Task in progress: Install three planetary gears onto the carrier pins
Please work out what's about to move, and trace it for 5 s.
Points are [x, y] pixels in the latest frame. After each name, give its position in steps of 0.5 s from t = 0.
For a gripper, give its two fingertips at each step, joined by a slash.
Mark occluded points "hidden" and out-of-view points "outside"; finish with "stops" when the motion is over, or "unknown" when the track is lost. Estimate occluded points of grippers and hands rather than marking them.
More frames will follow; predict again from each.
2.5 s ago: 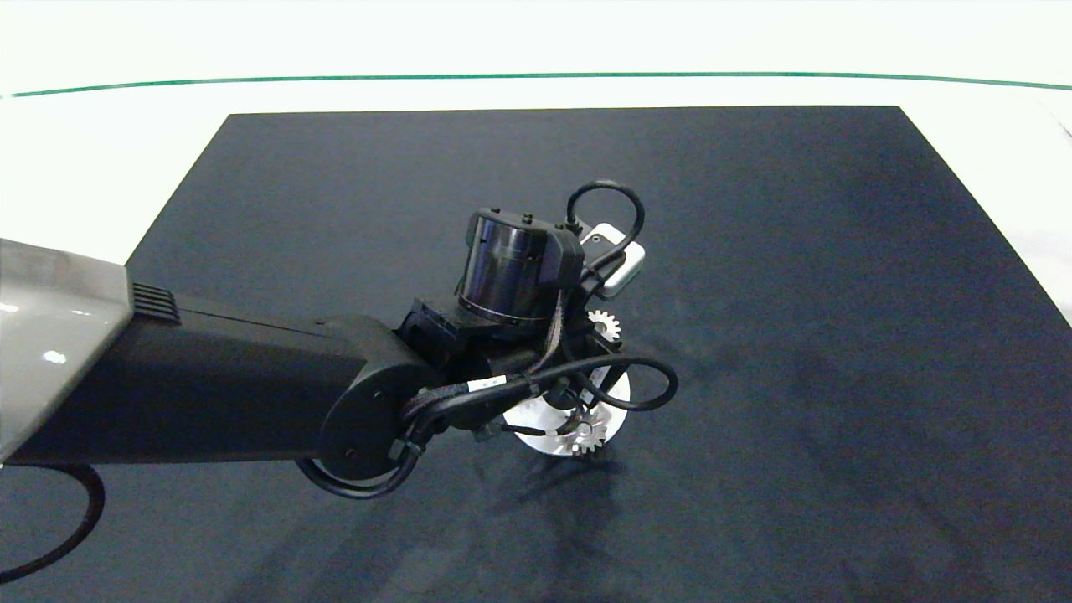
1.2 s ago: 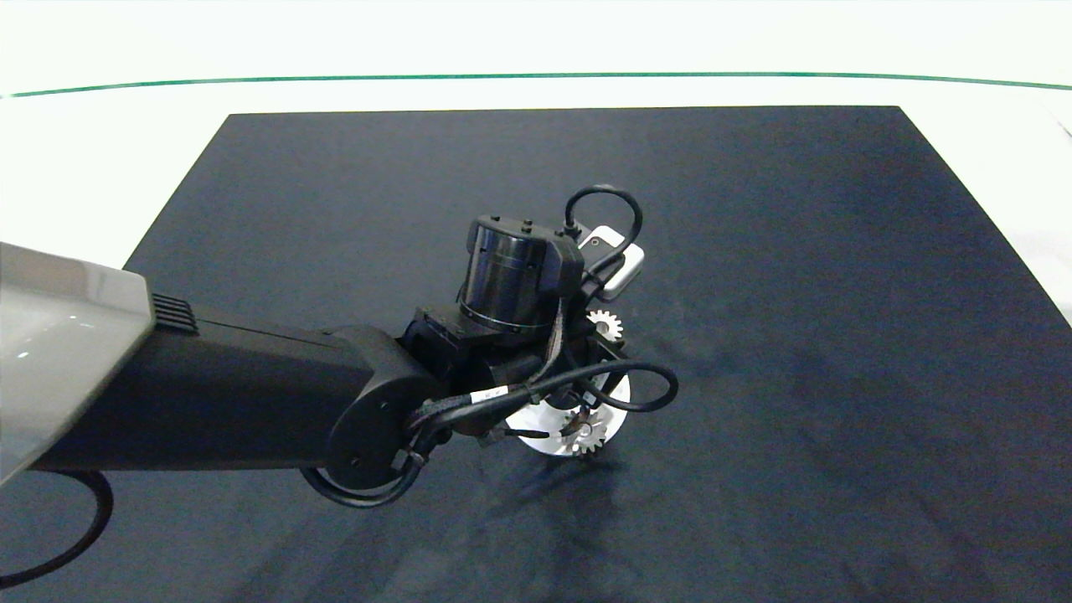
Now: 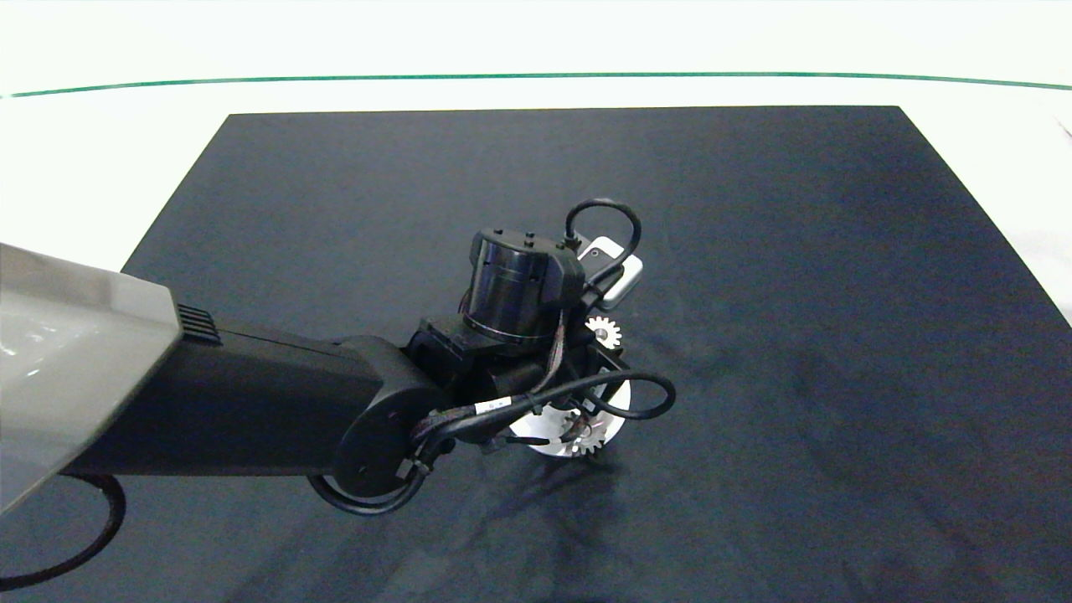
robot's left gripper: [596, 329]/[602, 334] [597, 332]/[603, 337] [563, 308]/[633, 365] [563, 308]/[633, 366] [537, 292]/[613, 345] [332, 264]/[422, 307] [94, 293]/[225, 325] outside/[19, 441] outside outside outside

